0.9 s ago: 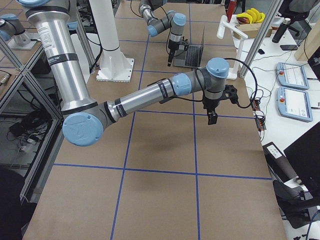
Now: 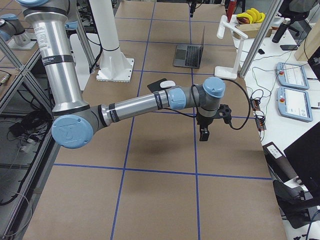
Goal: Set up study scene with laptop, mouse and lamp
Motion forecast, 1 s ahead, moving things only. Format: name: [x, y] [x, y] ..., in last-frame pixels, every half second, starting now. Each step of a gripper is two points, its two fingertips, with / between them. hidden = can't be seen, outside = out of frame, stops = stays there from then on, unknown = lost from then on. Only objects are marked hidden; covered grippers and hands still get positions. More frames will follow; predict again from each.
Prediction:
robot's left gripper: [190, 10]/[188, 16] outside/[189, 1] outside/[180, 2]
robot's right gripper: [200, 124]/[203, 139] [194, 134]/[195, 150] [190, 136]/[190, 152]

